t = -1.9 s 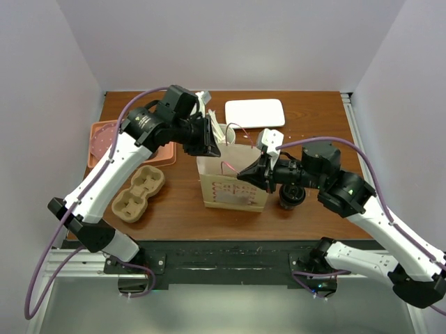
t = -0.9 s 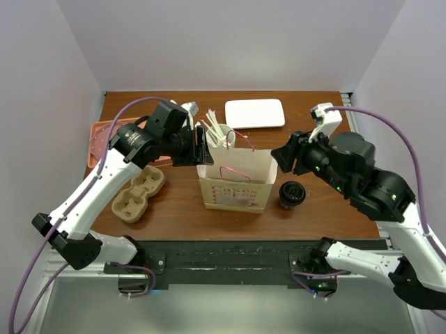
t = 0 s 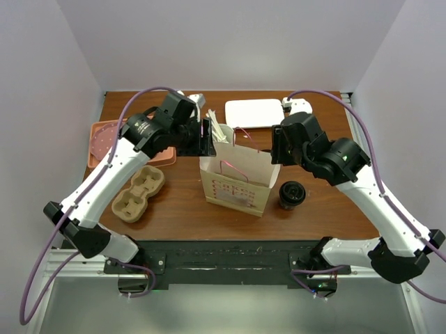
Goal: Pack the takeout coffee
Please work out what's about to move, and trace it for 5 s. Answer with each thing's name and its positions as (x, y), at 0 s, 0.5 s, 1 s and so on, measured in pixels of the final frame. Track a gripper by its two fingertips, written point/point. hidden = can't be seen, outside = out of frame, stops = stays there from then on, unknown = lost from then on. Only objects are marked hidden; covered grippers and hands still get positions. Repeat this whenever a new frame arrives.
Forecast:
paper bag with pink handles: (238, 177) (238, 177) (240, 185) (241, 195) (242, 201) (240, 194) (236, 183) stops
robot's left gripper: (199, 153)/(215, 153) (194, 145)/(209, 145) (180, 130)/(196, 128) (182, 146)/(197, 144) (184, 140)/(199, 139) (171, 138)/(194, 131) (174, 153)/(195, 149) (185, 167)/(202, 164) (199, 162)/(203, 161) (200, 157)/(200, 157) (200, 158)/(206, 158)
robot's right gripper: (273, 151)/(286, 150) (275, 157)/(277, 157) (271, 159)/(271, 159) (272, 171)/(272, 171) (273, 172)/(273, 172) (268, 158)/(268, 158) (268, 158)/(268, 158) (264, 156)/(278, 156) (294, 141)/(308, 144) (292, 167)/(312, 174) (288, 181)/(307, 191)

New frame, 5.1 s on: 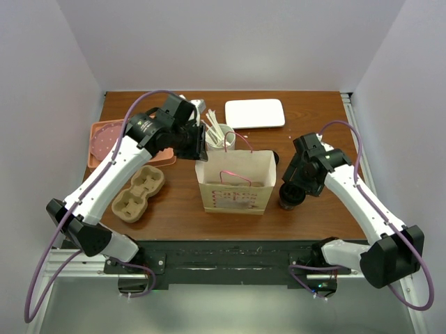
black lidded coffee cup: (291, 196) (291, 196) (290, 195) (289, 194) (289, 194) (291, 192) (296, 177) (299, 146) (284, 141) (265, 157) (259, 168)
robot's left gripper: (199, 158)/(207, 159) (195, 158)/(208, 159) (191, 159)/(205, 160) (191, 160)/(204, 160) (190, 160)/(204, 160) (189, 160)/(202, 160) (185, 161)/(199, 162) (189, 161)/(202, 161) (198, 152)/(205, 153) (204, 149)/(204, 149) (200, 150)/(206, 150)
robot's right gripper: (288, 182)/(307, 192) (288, 182)/(307, 192) (287, 184)/(306, 194) (283, 182)/(304, 191) (281, 184)/(302, 192) (282, 184)/(301, 191) (287, 169)/(306, 174) (298, 133)/(321, 134) (286, 140)/(306, 130) (272, 157)/(286, 143) (264, 169)/(278, 153)

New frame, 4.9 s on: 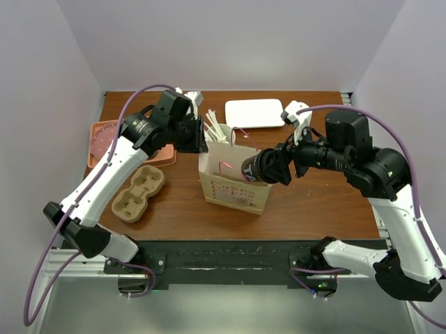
paper bag with pink handles: (236, 177) (235, 180) (234, 182) (235, 187) (232, 191) (230, 193) (230, 194) (236, 197) (239, 195) stops
black lidded coffee cup: (259, 167) (254, 172) (250, 177) (247, 188) hidden hidden hidden hidden hidden hidden hidden
robot's left gripper: (201, 149)/(207, 150) (198, 146)/(209, 147) (203, 157)/(203, 157) (203, 166)/(203, 166) (199, 165)/(200, 165) (191, 169)/(201, 173) (196, 174)/(201, 176) (203, 184)/(203, 184) (205, 184)/(205, 184) (205, 181)/(209, 182) (209, 181)/(209, 181)
robot's right gripper: (264, 169)/(278, 153) (260, 167)/(273, 149) (248, 179)/(259, 159) (241, 201)/(252, 178) (230, 209)/(239, 187) (227, 210)/(235, 188) (237, 210)/(245, 189) (245, 208)/(253, 188) (248, 196)/(255, 176) (247, 201)/(252, 181) (256, 203)/(260, 183)

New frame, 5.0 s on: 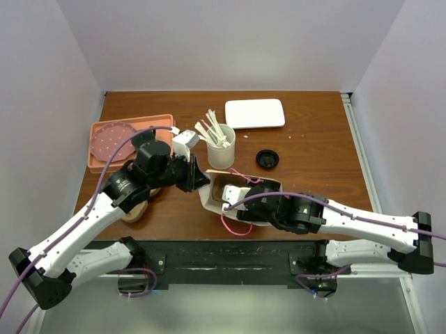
paper bag with pink handles: (240, 198) (245, 202) (244, 201) (242, 195) (243, 195) (243, 194) (242, 193) (244, 184) (244, 196) (246, 190) (247, 188)
robot's left gripper: (209, 180)/(209, 180) (213, 187)/(214, 188) (208, 181)/(213, 184) (210, 178)/(211, 179) (211, 182)/(212, 182) stops
robot's right gripper: (255, 203)/(260, 183) (257, 206)/(261, 186) (257, 201)/(261, 183) (254, 194)/(260, 175) (257, 194)/(262, 176) (256, 196)/(262, 178) (256, 197)/(263, 179) (247, 185)/(257, 167) (242, 206)/(247, 186) (243, 199)/(249, 181) (250, 197)/(256, 178)

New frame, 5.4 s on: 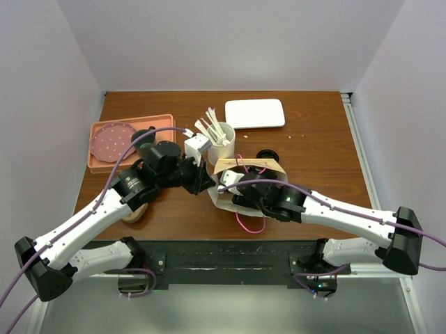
paper bag with pink handles: (248, 187) (248, 187) (248, 186) (247, 185) (246, 184) (247, 185) (248, 186) (249, 184) (249, 181) (248, 177) (248, 174)
robot's right gripper: (254, 192)/(261, 174) (256, 188)/(264, 171) (255, 190)/(263, 173) (252, 188)/(261, 171) (252, 187)/(261, 170) (253, 189)/(265, 168) (255, 190)/(266, 168) (254, 189)/(267, 167) (253, 188)/(267, 166) (252, 186)/(266, 164) (250, 183)/(263, 161)

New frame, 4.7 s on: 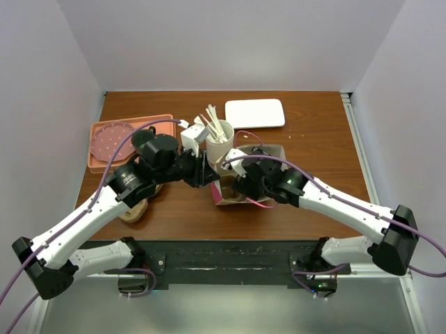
robot's left gripper: (216, 174)/(219, 176) (215, 174)/(219, 176) (214, 173)/(218, 175) (210, 163)/(216, 166) (207, 151)/(214, 154) (201, 141)/(209, 144) (197, 134)/(206, 137) (178, 118)/(190, 116) (188, 129)/(197, 127) (192, 129)/(200, 127) (195, 128)/(201, 127)
robot's right gripper: (251, 185)/(265, 163) (248, 182)/(262, 160) (247, 178)/(261, 156) (245, 171)/(261, 148) (244, 158)/(261, 136) (246, 150)/(267, 129) (250, 143)/(273, 125) (260, 121)/(291, 111) (268, 112)/(292, 106) (272, 114)/(297, 109) (271, 115)/(297, 109)

